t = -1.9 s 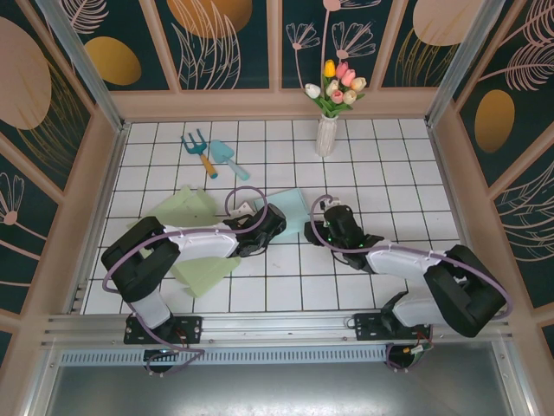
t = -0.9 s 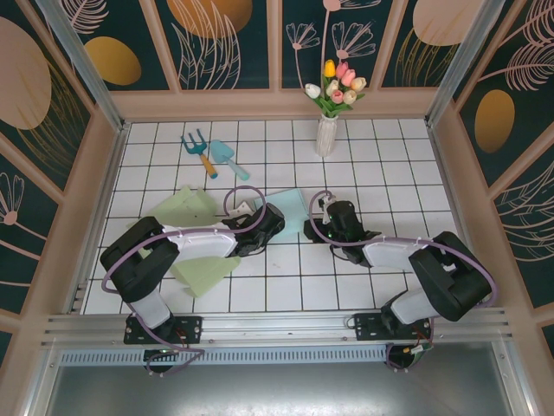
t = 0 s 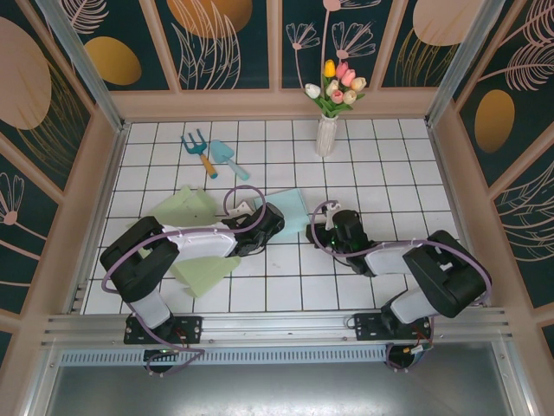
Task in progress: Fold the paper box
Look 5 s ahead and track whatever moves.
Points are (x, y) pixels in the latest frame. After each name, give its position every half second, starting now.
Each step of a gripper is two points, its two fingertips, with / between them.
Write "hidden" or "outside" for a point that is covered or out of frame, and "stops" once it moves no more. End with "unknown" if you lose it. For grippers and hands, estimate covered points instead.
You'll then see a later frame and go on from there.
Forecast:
robot's left gripper: (260, 233)/(271, 222) (260, 233)/(271, 222) (259, 233)/(270, 222) (259, 233)/(270, 222) (257, 233)/(270, 222) (247, 235)/(266, 221) (242, 232)/(264, 214) (250, 220)/(272, 198) (245, 231)/(267, 211) (244, 232)/(266, 214) (247, 227)/(273, 212)
robot's right gripper: (308, 226)/(313, 226) (307, 226)/(312, 226) (307, 227)/(311, 226) (306, 227)/(311, 226) (306, 230)/(310, 228) (305, 229)/(311, 227) (310, 229)/(318, 226) (311, 223)/(320, 221) (298, 202)/(309, 201) (292, 210)/(302, 209) (294, 212)/(304, 210)

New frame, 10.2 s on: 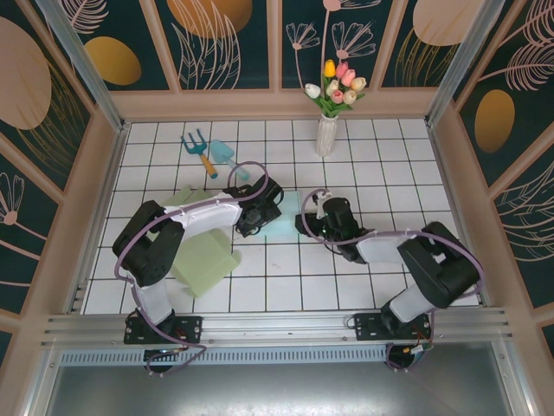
robot's right gripper: (297, 217)/(307, 216) (293, 226)/(304, 225) (292, 229)/(301, 228) (292, 229)/(301, 228) (293, 229)/(302, 227) (292, 229)/(302, 227) (293, 226)/(302, 224) (295, 229)/(302, 228) (297, 228)/(305, 227) (298, 227)/(304, 227) (301, 226)/(303, 226)

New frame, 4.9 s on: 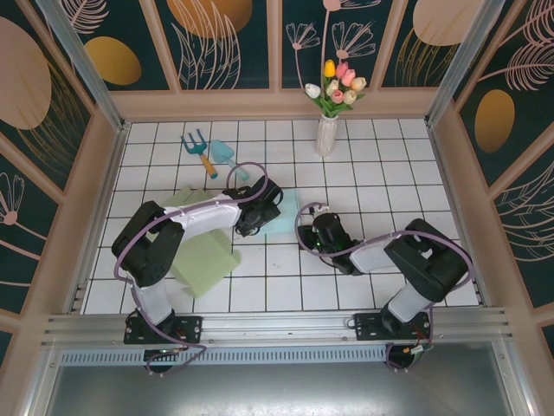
robot's left gripper: (249, 226)/(268, 213) (248, 225)/(267, 212) (248, 224)/(268, 211) (248, 222)/(267, 209) (243, 206)/(271, 195) (241, 186)/(267, 185) (257, 185)/(280, 186) (263, 188)/(284, 187) (262, 192)/(286, 190) (248, 213)/(272, 209) (257, 222)/(277, 215)
robot's right gripper: (300, 228)/(302, 228) (299, 220)/(301, 220) (302, 219)/(303, 219) (292, 209)/(293, 209) (300, 207)/(300, 208) (299, 206)/(299, 206) (297, 203)/(297, 203) (294, 199)/(294, 199) (299, 204)/(299, 205) (300, 237)/(300, 237) (287, 242)/(287, 242)

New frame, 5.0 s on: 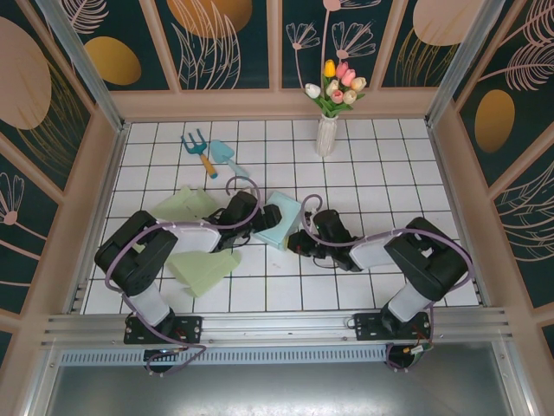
light blue paper box: (277, 221) (275, 222) (282, 223) (280, 224) (280, 224) (284, 222) (289, 221) (293, 219) (296, 217) (325, 198) (340, 196)
robot's left gripper: (257, 222)/(277, 215) (250, 221)/(270, 210) (257, 217)/(279, 208) (265, 195)/(289, 191) (273, 201)/(296, 198) (283, 198)/(305, 197) (259, 194)/(283, 187) (255, 235)/(277, 225) (268, 230)/(287, 221) (300, 200)/(319, 195) (314, 190)/(336, 188)
robot's right gripper: (287, 242)/(287, 243) (279, 244)/(279, 244) (293, 238)/(293, 238) (317, 223)/(318, 223) (312, 221)/(312, 221) (310, 215)/(310, 216) (327, 205)/(337, 207) (314, 198)/(326, 197) (308, 205)/(318, 204) (341, 189)/(351, 192) (358, 189)/(370, 193)

